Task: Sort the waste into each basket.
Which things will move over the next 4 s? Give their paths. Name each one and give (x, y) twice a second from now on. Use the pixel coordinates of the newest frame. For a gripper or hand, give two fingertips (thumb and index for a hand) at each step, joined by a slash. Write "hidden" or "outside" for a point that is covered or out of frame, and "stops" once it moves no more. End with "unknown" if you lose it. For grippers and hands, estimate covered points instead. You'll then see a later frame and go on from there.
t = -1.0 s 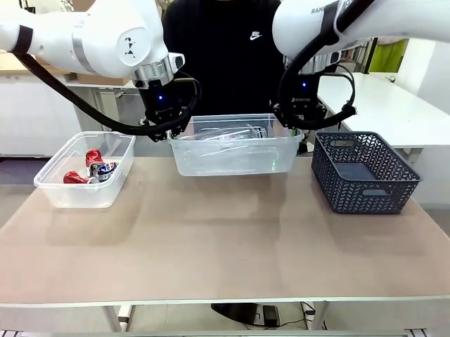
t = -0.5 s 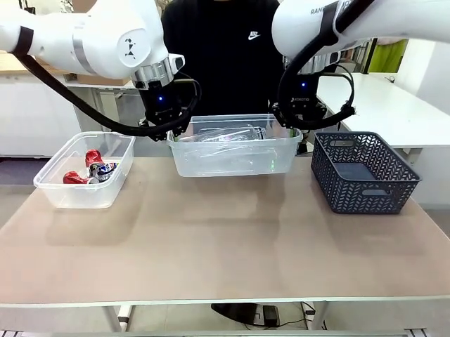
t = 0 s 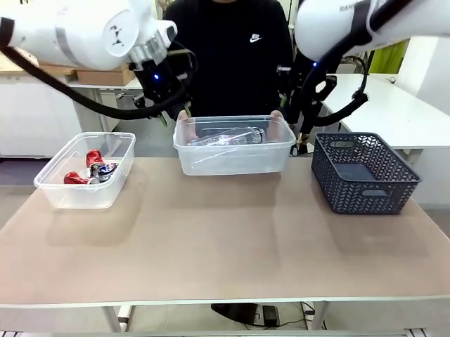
clear plastic bin with bottles: (234, 145) (232, 146) (230, 147) (227, 146) (227, 145) (210, 144) (158, 170) stops
hand on the left: (184, 119)/(190, 138) (185, 120)/(189, 139) (186, 121)/(188, 140) (185, 121)/(186, 141) (182, 119)/(187, 140) (184, 121)/(178, 128) (167, 132)/(160, 136) outside outside
hand on the right: (274, 117)/(274, 136) (273, 117)/(272, 138) (271, 118)/(270, 140) (268, 118)/(268, 140) (269, 116)/(269, 139) (245, 123)/(250, 147) (237, 134)/(233, 143) (280, 150)/(281, 157) (283, 152)/(285, 159)
robot's left gripper: (191, 112)/(160, 125) (198, 109)/(168, 124) (202, 117)/(172, 129) (202, 116)/(172, 129) (192, 71)/(175, 105) (126, 66)/(127, 107) (124, 72)/(125, 113) stops
robot's right gripper: (310, 109)/(279, 102) (304, 109)/(272, 102) (299, 115)/(269, 110) (299, 114)/(268, 108) (322, 103)/(295, 72) (379, 117)/(380, 71) (384, 123)/(385, 79) stops

